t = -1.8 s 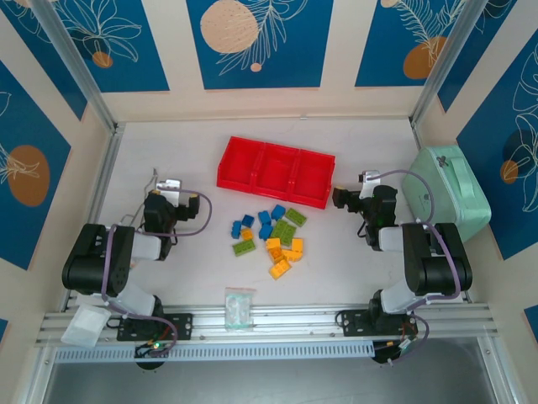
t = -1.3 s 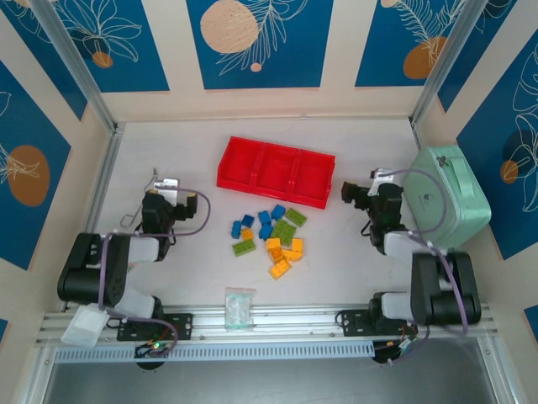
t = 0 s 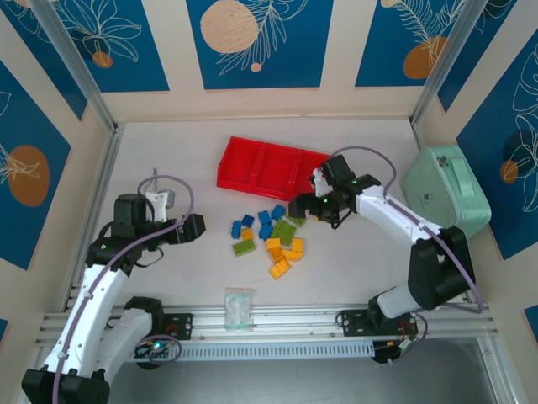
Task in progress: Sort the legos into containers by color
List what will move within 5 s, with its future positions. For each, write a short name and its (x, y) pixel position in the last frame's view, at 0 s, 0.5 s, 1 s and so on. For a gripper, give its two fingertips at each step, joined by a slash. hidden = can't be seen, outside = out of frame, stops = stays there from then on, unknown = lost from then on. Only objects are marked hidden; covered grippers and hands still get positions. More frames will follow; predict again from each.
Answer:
green lego brick: (295, 217) (295, 217) (295, 217) (297, 217) (308, 217) (307, 208) (305, 200) (306, 191) (310, 185) stops
robot's left gripper: (180, 226)/(204, 222) (182, 227)/(205, 223) (184, 229)/(208, 224) (185, 228)/(208, 223) (185, 228)/(209, 223) (186, 229)/(209, 224) (186, 228)/(209, 224) (187, 228)/(210, 224) (191, 228)/(213, 225) stops
robot's right gripper: (293, 215)/(315, 218) (284, 217)/(308, 215) (287, 219)/(311, 216) (298, 221)/(316, 219) (302, 220)/(318, 218) (297, 221)/(307, 218) (297, 221)/(305, 218) (311, 186)/(319, 186) (306, 183)/(313, 184) (299, 182)/(314, 184) (298, 190)/(318, 194)

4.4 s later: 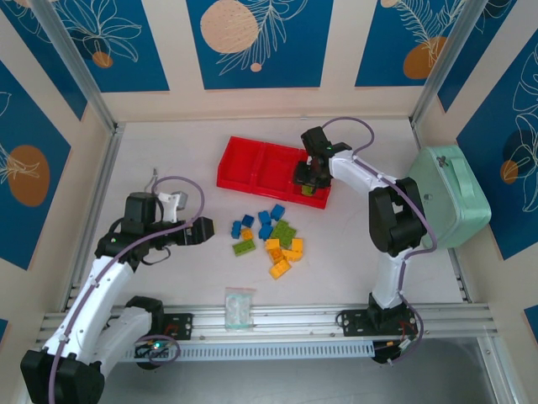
small orange lego brick: (297, 245) (297, 245) (297, 245) (298, 244) (299, 244) (300, 243) (304, 242) (306, 242) (307, 242) (308, 240) (295, 190)
robot's right gripper: (300, 182)/(313, 184) (297, 180)/(315, 184) (298, 237)/(317, 240) (290, 249)/(306, 251) (293, 244)/(307, 246) (298, 240)/(311, 242) (299, 238)/(318, 241) (303, 240)/(317, 241) (304, 237)/(316, 237) (306, 235)/(315, 235) (295, 186)/(303, 186)

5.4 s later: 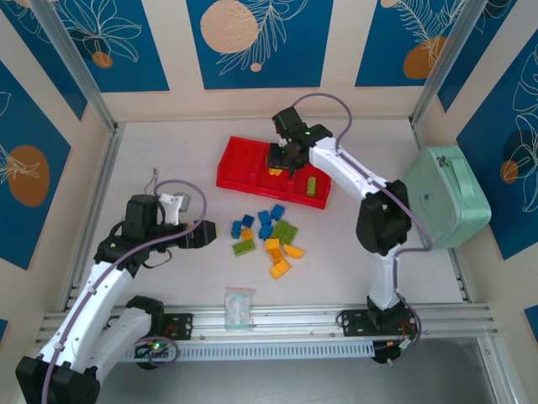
small orange lego brick: (275, 169) (266, 172) (264, 181) stops
green lego brick: (288, 235) (288, 235) (288, 235) (288, 235) (288, 235) (290, 234) (299, 229) (302, 229) (302, 229) (304, 230) (298, 192)
robot's right gripper: (274, 164)/(282, 164) (266, 168)/(274, 169) (258, 168)/(277, 170) (284, 195)/(302, 199) (288, 225)/(295, 226) (290, 224)/(297, 225) (306, 217)/(315, 217) (303, 222)/(325, 230) (297, 222)/(316, 232) (302, 228)/(312, 232) (294, 187)/(301, 190)

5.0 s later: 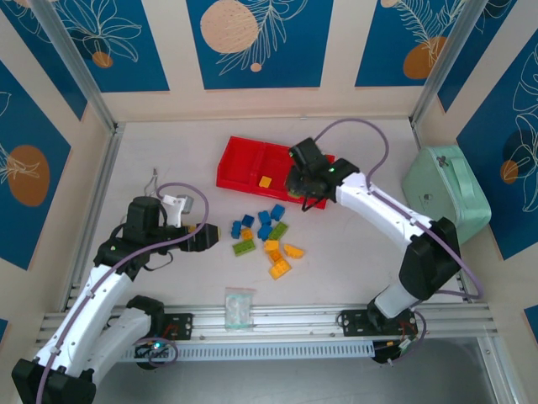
green lego brick: (298, 189) (307, 174) (307, 176) (305, 179) (304, 183) (304, 183) (304, 183) (304, 183) (304, 183) hidden (304, 183)
curved orange lego brick: (293, 251) (293, 251) (293, 251) (293, 251) (293, 251) (293, 251) (293, 251) hidden hidden hidden (272, 172)
robot's right gripper: (295, 183)/(302, 186) (301, 171)/(307, 171) (300, 170)/(311, 171) (292, 170)/(311, 172) (286, 232)/(308, 212) (294, 264)/(307, 236) (291, 255)/(301, 233) (290, 256)/(296, 242) (289, 237)/(292, 234) (273, 172)/(276, 171) (268, 168)/(272, 167)

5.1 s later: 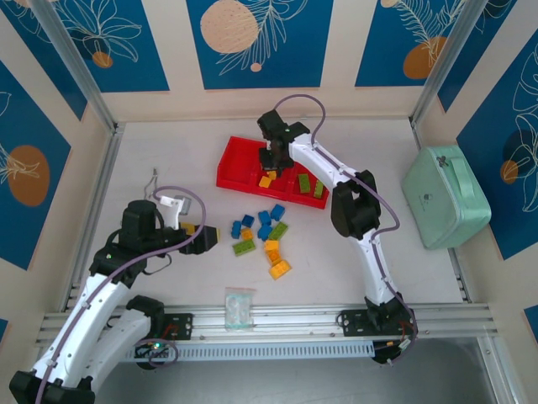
curved orange lego brick: (272, 172) (283, 179) hidden (283, 179) stops
orange lego brick: (274, 256) (274, 256) (274, 256) (274, 256) (274, 256) (272, 255) (268, 227) (266, 172) (269, 168) (273, 169) (275, 169)
robot's right gripper: (270, 167)/(274, 167) (267, 170)/(282, 168) (271, 187)/(299, 185) (259, 245)/(287, 235) (265, 263)/(287, 250) (270, 261)/(283, 254) (265, 243)/(272, 239) (264, 170)/(272, 169) (267, 163)/(276, 161) (262, 163)/(289, 157) (266, 197)/(298, 194)

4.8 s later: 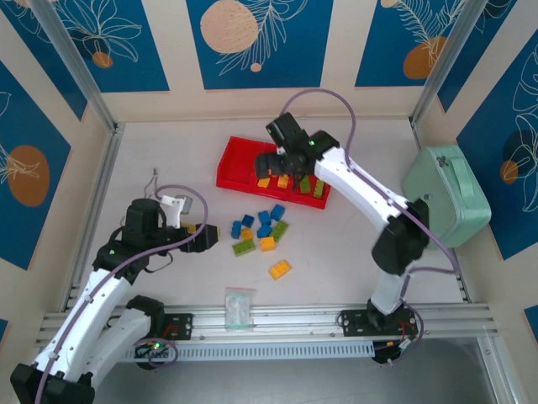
square orange lego brick: (267, 243) (267, 243) (267, 243) (266, 244) (264, 244) (261, 236) (262, 219) (267, 192) (272, 171) (273, 180) (274, 183)
robot's right gripper: (265, 170)/(296, 166) (263, 231)/(290, 228) (260, 238)/(281, 235) (258, 241)/(275, 239) (259, 242)/(272, 240) (260, 241)/(270, 238) (258, 205)/(268, 203) (262, 160)/(272, 158) (268, 171)/(277, 169) (263, 174)/(283, 171) (265, 200)/(289, 187)

